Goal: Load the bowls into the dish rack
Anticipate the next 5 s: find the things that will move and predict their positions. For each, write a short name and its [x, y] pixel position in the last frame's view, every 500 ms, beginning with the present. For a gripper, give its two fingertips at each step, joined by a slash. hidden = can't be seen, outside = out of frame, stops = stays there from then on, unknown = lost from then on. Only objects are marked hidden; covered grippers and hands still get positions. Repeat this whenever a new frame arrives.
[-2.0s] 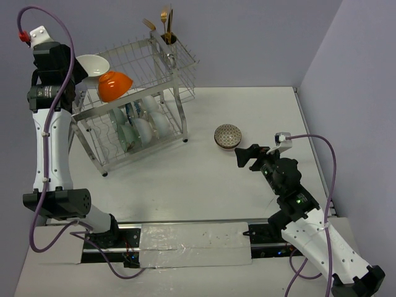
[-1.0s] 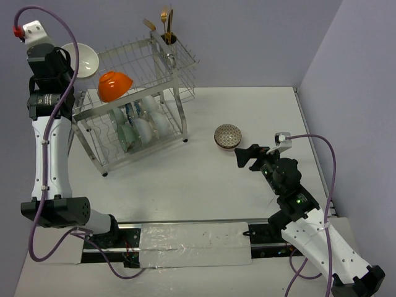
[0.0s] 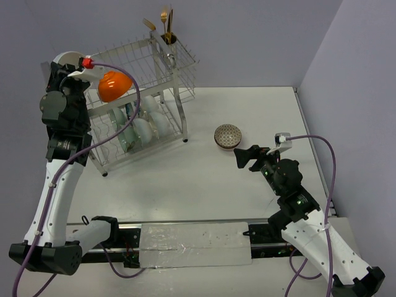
white bowl: [72, 67] [77, 73] [77, 67] [59, 35] [127, 87] [194, 153] [201, 162] [204, 167] stops
robot's left gripper: [54, 62]/[55, 62] [61, 66]/[62, 67] [70, 63]/[71, 64] [39, 30]/[41, 31] [106, 74]/[107, 74] [185, 150]/[186, 150] [191, 159]/[192, 159] [190, 160]/[193, 160] [172, 145]/[193, 144] [152, 154]/[172, 152] [168, 169]/[187, 167]
robot's right gripper: [235, 149]/[253, 148] [235, 149]/[253, 149] [235, 149]/[253, 149] [234, 150]/[252, 150] [233, 151]/[251, 150] [235, 152]/[253, 151] [232, 156]/[250, 156] [225, 161]/[242, 159] [203, 170]/[219, 161] [197, 175]/[209, 166] [211, 161]/[226, 156]

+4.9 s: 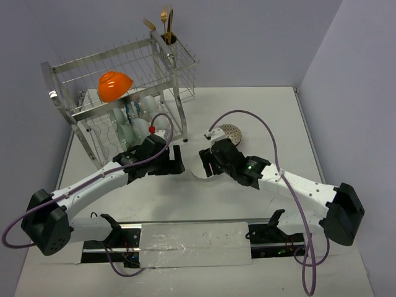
white bowl: [204, 167] [204, 167] [204, 167] [204, 167] hidden [150, 41] [144, 46] [149, 57] [153, 63] [154, 67] [155, 70]
robot's left gripper: [164, 170]/[184, 168] [179, 164]/[195, 162] [189, 166]/[193, 166] [189, 165]/[189, 165] [196, 122]/[197, 122] [142, 48]/[143, 49] [126, 36]/[127, 37] [138, 46]/[139, 46] [142, 54]/[143, 55] [146, 63]/[147, 64] [150, 71]/[161, 81]
robot's right gripper: [204, 165]/[218, 158] [227, 157]/[242, 156] [229, 158]/[244, 157] [229, 156]/[248, 155] [236, 152]/[256, 155] stops

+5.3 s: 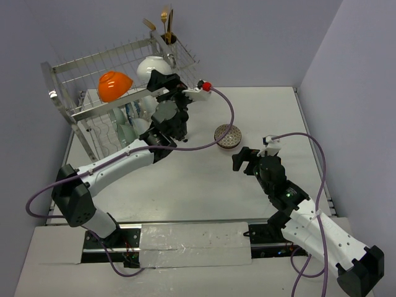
robot's left gripper: [154, 70]/[171, 84] [142, 66]/[172, 77] [85, 80]/[119, 83] [93, 84]/[124, 88] [96, 84]/[127, 89] [90, 94]/[120, 90] [98, 116]/[126, 113] [103, 118]/[130, 116] [107, 118]/[134, 117] [136, 123]/[158, 123] [184, 139]/[203, 140]
robot's right gripper: [234, 155]/[253, 157] [234, 155]/[254, 157] [233, 155]/[253, 157] [232, 156]/[252, 157] [232, 156]/[252, 157] [238, 141]/[256, 146] [236, 136]/[245, 139] [238, 141]/[242, 142] [240, 139]/[240, 139] [242, 133]/[242, 133] [235, 137]/[235, 137]

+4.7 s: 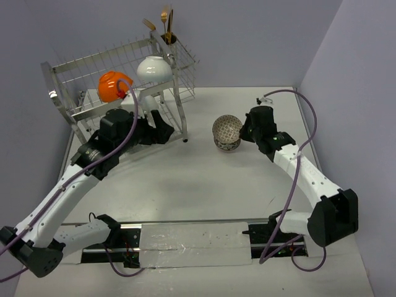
brown lattice-patterned bowl: [228, 129] [218, 141] [218, 142] [219, 144] [217, 145] [184, 120] [115, 86] [75, 68] [75, 71] [76, 80] [77, 89]
robot's left gripper: [154, 127]/[173, 128] [191, 140]/[211, 140] [199, 140]/[211, 141] [203, 141]/[205, 141] [203, 142]/[203, 142] [178, 119]/[178, 119] [88, 81]/[88, 81] [43, 66]/[43, 66] [68, 69]/[68, 69] [68, 79]/[68, 79] [66, 86]/[66, 86]
robot's right gripper: [241, 131]/[241, 131] [231, 141]/[231, 141] [230, 143]/[230, 143] [231, 144]/[231, 144] [228, 144]/[235, 145] [228, 140]/[247, 142] [229, 147]/[247, 146] [229, 151]/[246, 148] stops

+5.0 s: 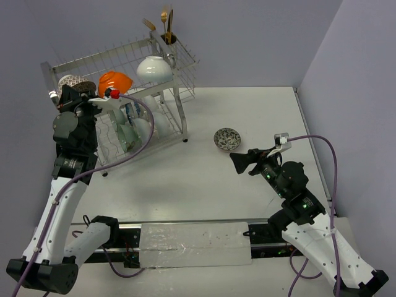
brown lattice-patterned bowl: [77, 89] [78, 91] [79, 93] [82, 97] stops
pink bowl with floral interior: [227, 140] [227, 140] [227, 140] [227, 140] [227, 140] [227, 140] [227, 140] [227, 140] [227, 140] [225, 141] [212, 149]
robot's left gripper: [66, 85]/[66, 85] [66, 91]/[67, 92] [68, 101]/[69, 102] [70, 107]/[74, 109] [63, 102]/[82, 110] [58, 102]/[89, 114] [48, 88]/[85, 88] [124, 112]/[143, 113] [163, 137]/[180, 141] [174, 142]/[194, 150] [179, 149]/[195, 165]
robot's right gripper: [230, 153]/[247, 150] [230, 152]/[247, 149] [230, 152]/[247, 149] [229, 153]/[246, 150] [229, 153]/[246, 150] [229, 153]/[246, 150] [231, 147]/[249, 150] [231, 139]/[245, 145] [233, 141]/[241, 145] [237, 145]/[238, 145] [218, 154]/[219, 154]

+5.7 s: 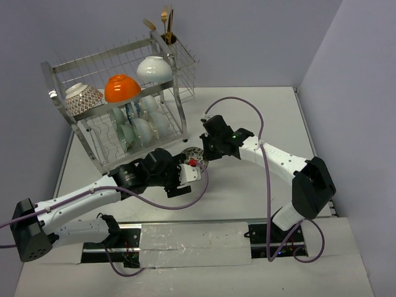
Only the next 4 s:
pink bowl with floral interior: [194, 160] [193, 161] [193, 162] [191, 165] [176, 164] [158, 160] [127, 146] [112, 142] [114, 142]
robot's left gripper: [183, 168]/[187, 188] [186, 169]/[186, 188] [190, 176]/[189, 183] [192, 181]/[192, 181] [188, 188]/[188, 188] [168, 165]/[168, 165] [137, 145]/[137, 145] [117, 140]/[117, 140] [119, 141]/[119, 141]
robot's right gripper: [205, 158]/[205, 158] [204, 160]/[204, 160] [204, 160]/[204, 160] [204, 161]/[204, 161] [196, 163]/[208, 157] [204, 151]/[222, 146] [207, 158]/[224, 152] stops

